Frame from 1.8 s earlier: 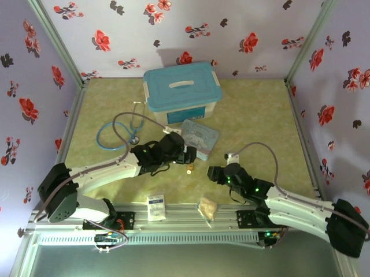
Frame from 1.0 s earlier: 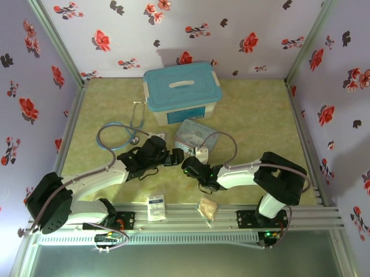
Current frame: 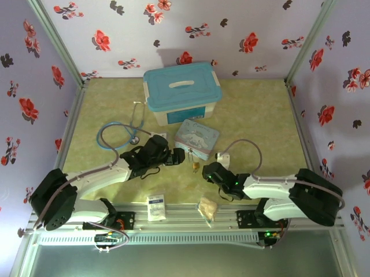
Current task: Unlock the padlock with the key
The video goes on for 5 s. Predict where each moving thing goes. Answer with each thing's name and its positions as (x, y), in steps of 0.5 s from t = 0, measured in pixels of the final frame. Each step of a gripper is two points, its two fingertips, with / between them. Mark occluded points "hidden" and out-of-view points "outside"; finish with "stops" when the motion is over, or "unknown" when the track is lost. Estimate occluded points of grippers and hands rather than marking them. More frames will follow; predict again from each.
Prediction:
light blue cartoon tin box: (197, 140) (197, 140) (197, 140) (200, 140) (203, 140) stops
brass padlock: (194, 161) (193, 161) (193, 161) (198, 161) (203, 162) (206, 162) stops
small metal key: (195, 171) hidden hidden hidden hidden hidden hidden hidden hidden (208, 171) hidden
robot's left gripper: (166, 154)/(182, 153) (167, 150)/(184, 149) (166, 152)/(182, 151) (166, 152)/(182, 151) (168, 153)/(184, 152) (175, 146)/(191, 145) (174, 148)/(189, 147) (174, 148)/(189, 147) (178, 142)/(194, 142) (178, 141)/(194, 142) (176, 144)/(192, 145)
robot's right gripper: (207, 167)/(215, 168) (192, 160)/(202, 160) (194, 163)/(202, 162) (197, 163)/(202, 163) (208, 167)/(213, 168) (206, 166)/(214, 168) (208, 167)/(215, 168) stops

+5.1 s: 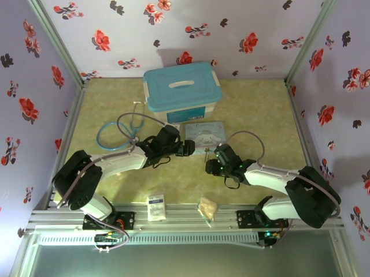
brass padlock: (207, 160) (203, 158) (204, 158) (205, 158) (206, 156) (210, 151) (214, 147) (219, 147) (219, 148) (218, 152) (218, 151)
small metal key: hidden (201, 167) (202, 167) (202, 167) (201, 163) (204, 158) (207, 153) (212, 152) (212, 154) hidden hidden
robot's left gripper: (176, 144)/(192, 145) (175, 143)/(191, 144) (175, 132)/(191, 132) (180, 132)/(192, 133) (182, 132)/(192, 133) (184, 132)/(192, 133) (185, 132)/(192, 132) stops
robot's right gripper: (208, 167)/(216, 168) (204, 163)/(206, 163) (206, 163)/(207, 164) (206, 164)/(206, 164) (208, 160)/(208, 160) (210, 157)/(210, 157) (214, 152)/(214, 152) (219, 150)/(219, 150) stops

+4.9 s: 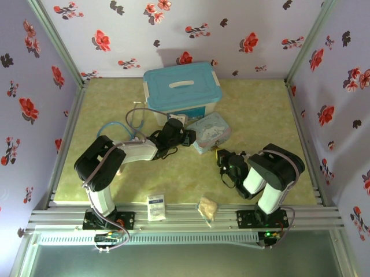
brass padlock: (217, 151) (219, 151) (218, 149) (217, 149) (217, 149) (214, 146) (209, 148) (214, 151) (218, 151) (224, 156) (230, 159)
small metal key: hidden hidden (210, 154) (210, 154) (210, 154) hidden hidden hidden hidden (224, 167) (229, 168)
robot's left gripper: (187, 134)/(194, 134) (187, 133)/(193, 134) (184, 133)/(194, 134) (185, 141)/(204, 145) (187, 136)/(206, 139) (169, 140)/(189, 141) (166, 144)/(185, 146) (166, 146)/(185, 147) (165, 146)/(184, 147) (162, 145)/(182, 146) (129, 135)/(151, 133)
robot's right gripper: (218, 150)/(218, 150) (220, 149)/(220, 149) (217, 153)/(217, 153) (221, 157)/(221, 157) (225, 154)/(231, 160) (213, 145)/(223, 150) (211, 151)/(221, 153) (220, 156)/(229, 158) (222, 152)/(228, 153) (227, 160)/(232, 161) (227, 153)/(244, 156)

